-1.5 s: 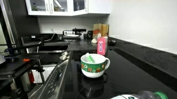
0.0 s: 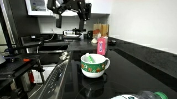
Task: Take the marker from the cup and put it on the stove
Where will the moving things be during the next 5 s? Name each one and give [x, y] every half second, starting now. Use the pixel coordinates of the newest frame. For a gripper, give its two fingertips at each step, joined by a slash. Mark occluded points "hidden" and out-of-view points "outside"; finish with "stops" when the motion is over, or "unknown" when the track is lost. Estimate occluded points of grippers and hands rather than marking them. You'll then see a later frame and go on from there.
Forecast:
green and white marker: [92, 60] [92, 60] [92, 61] [93, 62] [94, 63] [93, 59] [92, 51] [91, 45] [95, 46] [101, 52] [103, 59]
gripper: [60, 28]/[80, 30] [77, 47]/[95, 47] [84, 58]/[98, 58] [87, 62]/[97, 62] [90, 63]/[95, 63] [93, 62]/[96, 62] [87, 44]/[90, 45] [82, 36]/[84, 37] [93, 46]/[95, 46] [100, 52]/[101, 52] [101, 58]/[103, 57]

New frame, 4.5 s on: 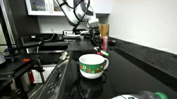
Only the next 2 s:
green and white marker: [101, 51] [103, 58] [103, 59] stops
gripper: [100, 52]/[101, 51] [101, 57]/[103, 57] [94, 52]/[100, 52] [87, 24]/[95, 29] [81, 16]/[90, 22]

